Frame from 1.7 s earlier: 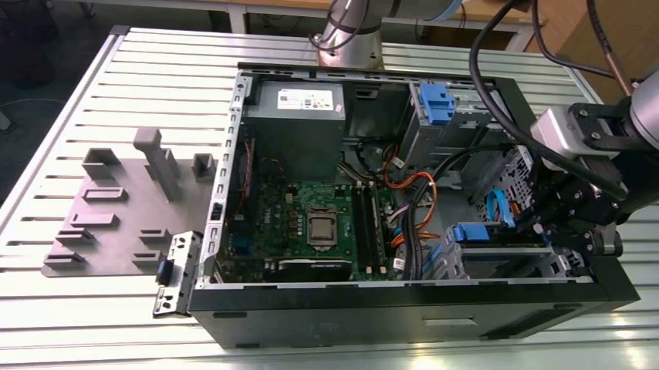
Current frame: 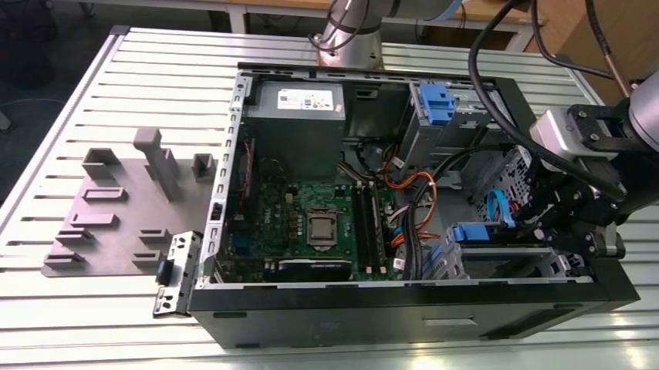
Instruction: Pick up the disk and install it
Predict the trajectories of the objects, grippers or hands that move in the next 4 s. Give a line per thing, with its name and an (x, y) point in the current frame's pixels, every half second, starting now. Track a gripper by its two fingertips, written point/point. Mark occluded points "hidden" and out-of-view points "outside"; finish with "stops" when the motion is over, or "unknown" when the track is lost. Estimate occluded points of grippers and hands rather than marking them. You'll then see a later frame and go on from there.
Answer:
gripper: (523, 217)/(528, 233) (524, 216)/(529, 232) (527, 213)/(532, 230) (531, 209)/(536, 226) (535, 205)/(541, 222) stops

